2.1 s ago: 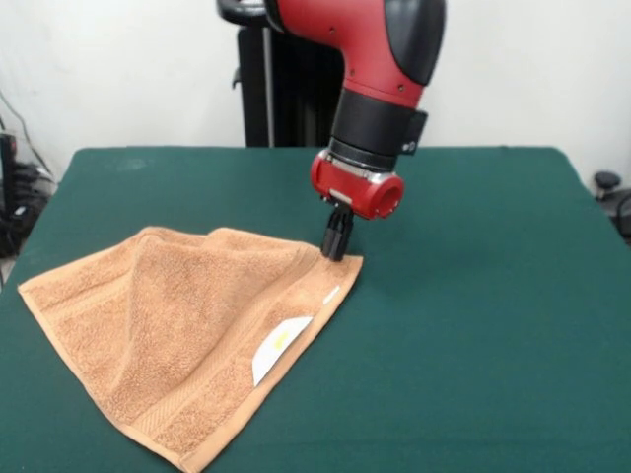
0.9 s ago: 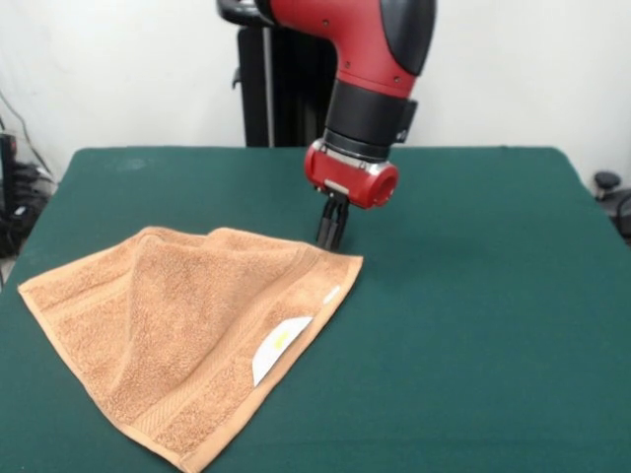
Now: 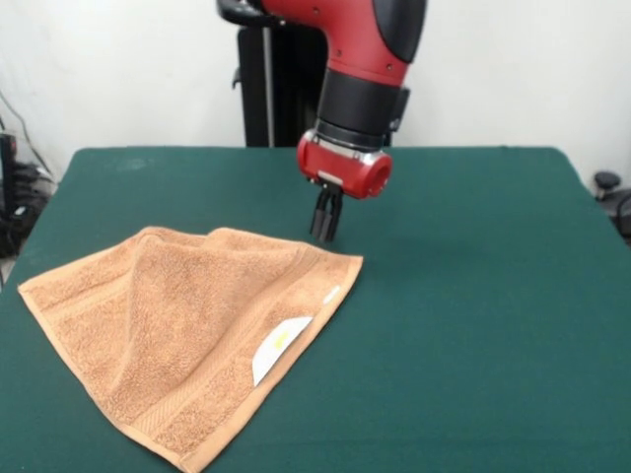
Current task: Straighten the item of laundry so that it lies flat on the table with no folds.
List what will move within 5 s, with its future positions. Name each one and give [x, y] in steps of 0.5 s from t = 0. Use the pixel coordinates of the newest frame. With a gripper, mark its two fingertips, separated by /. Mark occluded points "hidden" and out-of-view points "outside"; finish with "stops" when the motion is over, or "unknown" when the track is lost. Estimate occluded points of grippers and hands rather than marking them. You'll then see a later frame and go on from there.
gripper: [319, 236]/[319, 236] [295, 212]/[295, 212] [256, 202]/[256, 202] [249, 207]/[249, 207] [247, 215]/[247, 215] [209, 220]/[209, 220] [182, 229]/[182, 229] [179, 240]/[179, 240] [180, 248]/[180, 248] [204, 265]/[204, 265] [207, 274]/[207, 274]

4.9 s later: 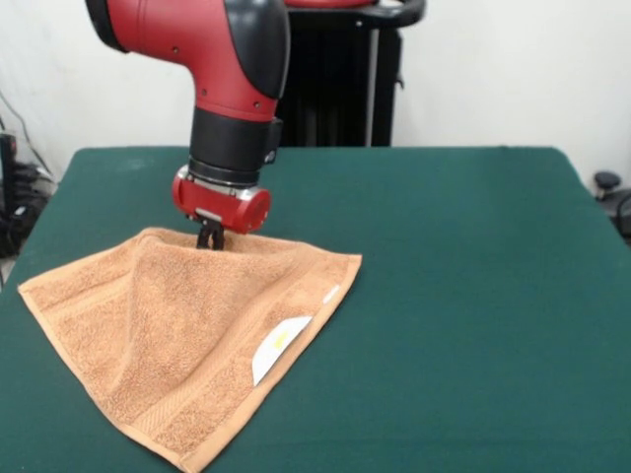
orange towel: [187, 323] [187, 323] [187, 323] [187, 323] [188, 323] [188, 322] [190, 321] [193, 318] [196, 314] [199, 311] [203, 306]
gripper: [207, 274]/[207, 274] [207, 274]/[207, 274] [207, 275]/[207, 275] [208, 274]/[208, 274] [211, 274]/[211, 274] [211, 271]/[211, 271] [215, 269]/[215, 269] [222, 263]/[222, 263] [232, 257]/[232, 257] [235, 255]/[235, 255] [244, 248]/[244, 248]

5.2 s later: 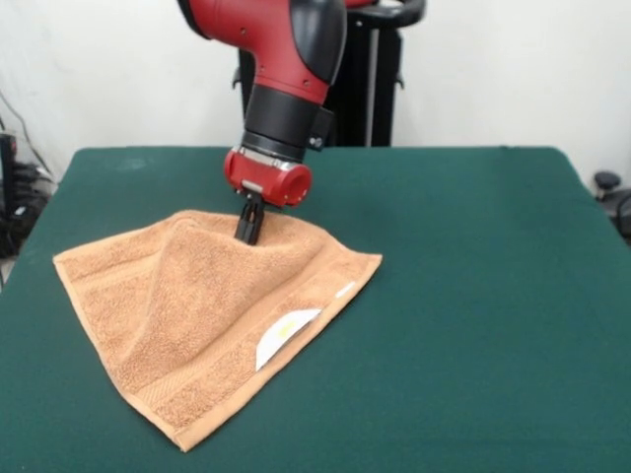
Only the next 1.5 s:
orange towel: [205, 305] [207, 298] [208, 289] [205, 279]
gripper: [244, 247]/[244, 247] [245, 240]/[245, 240] [244, 231]/[244, 231] [237, 223]/[237, 223]

